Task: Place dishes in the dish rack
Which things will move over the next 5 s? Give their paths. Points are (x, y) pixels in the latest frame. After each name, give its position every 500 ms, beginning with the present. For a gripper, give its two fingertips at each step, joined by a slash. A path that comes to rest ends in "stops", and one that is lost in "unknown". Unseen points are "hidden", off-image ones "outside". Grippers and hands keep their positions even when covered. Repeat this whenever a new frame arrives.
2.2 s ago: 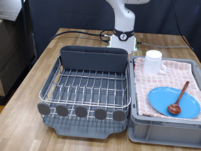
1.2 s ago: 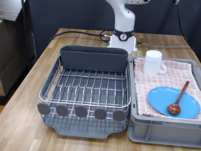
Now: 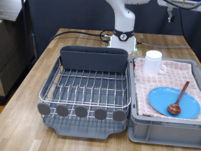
brown wooden spoon: (179, 100) (179, 100) (179, 100) (179, 100) (179, 100) (179, 100) (179, 100) (179, 100) (179, 100) (180, 98) (185, 89)
gripper: (172, 23)/(199, 28) (174, 43)/(200, 48) (175, 56)/(199, 61) (178, 59)/outside (187, 68)/outside (186, 80)/outside (179, 86)/outside (175, 90)/(197, 97) (175, 92)/(191, 97) (180, 95)/(183, 96) (183, 94)/(185, 95)

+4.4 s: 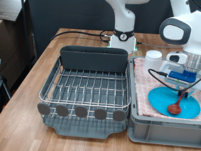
brown wooden spoon: (179, 100) (184, 91) (189, 82) (194, 73) (178, 69) (155, 58) (138, 46) (133, 41) (127, 36) (122, 31) (122, 33)
gripper: (178, 94)/(185, 97) (181, 95)/(184, 96) (189, 86)/(192, 87) (192, 69)/(195, 70) (182, 66)/(184, 67) (164, 54)/(166, 56) (148, 45)/(150, 46) (138, 35)/(139, 36) (134, 30)/(134, 31) (128, 30)/(129, 32) (127, 33)/(127, 34)

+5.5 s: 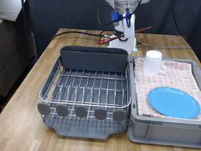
brown wooden spoon: (122, 36) (119, 36) (114, 38) (107, 45) (102, 53) (101, 55) stops
gripper: (127, 35)/(127, 36) (124, 34)/(124, 36) (118, 36)/(118, 37) (111, 42)/(111, 43) (108, 44)/(109, 48) (106, 43)/(105, 51) (111, 35)/(109, 45) (115, 27)/(115, 36) (117, 26)/(121, 36) (125, 38)/(135, 47) (142, 41)/(156, 50)

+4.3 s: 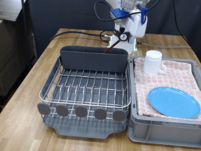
gripper: (122, 32)/(129, 42) (135, 42)/(147, 51) (144, 42)/(159, 51) (156, 39)/(174, 47) (162, 51)/(181, 58) (159, 68)/(178, 75) (157, 74)/(175, 82) (156, 78)/(174, 84) (154, 82)/(172, 87) (151, 85)/(169, 91) (150, 87)/(168, 93)

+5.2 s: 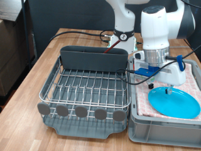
blue plastic plate: (174, 103) (178, 103) (178, 103) (176, 101) (168, 90) (160, 73) (155, 62) (133, 51) (103, 38) (89, 35) (78, 29)
gripper: (151, 88)/(167, 93) (156, 90)/(162, 92) (158, 91)/(159, 91) (156, 86)/(157, 86) (153, 72)/(153, 72) (147, 54)/(147, 54) (146, 39)/(147, 39) (127, 28)/(127, 28) (96, 12)/(97, 12) (86, 9)/(86, 9) (76, 3)/(76, 4)

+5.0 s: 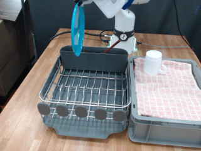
blue plastic plate: (78, 29) (68, 42) (66, 53) (65, 63) (67, 67) (68, 72) (69, 76) (67, 78) stops
gripper: (76, 3)/(76, 4) (64, 16)/(65, 17) (61, 30)/(62, 30) (61, 41)/(62, 41) (63, 49)/(63, 49) (65, 53)/(65, 54) (66, 55)/(66, 55) (63, 52)/(72, 59) (62, 48)/(81, 60) (62, 31)/(83, 44) (65, 24)/(87, 37)

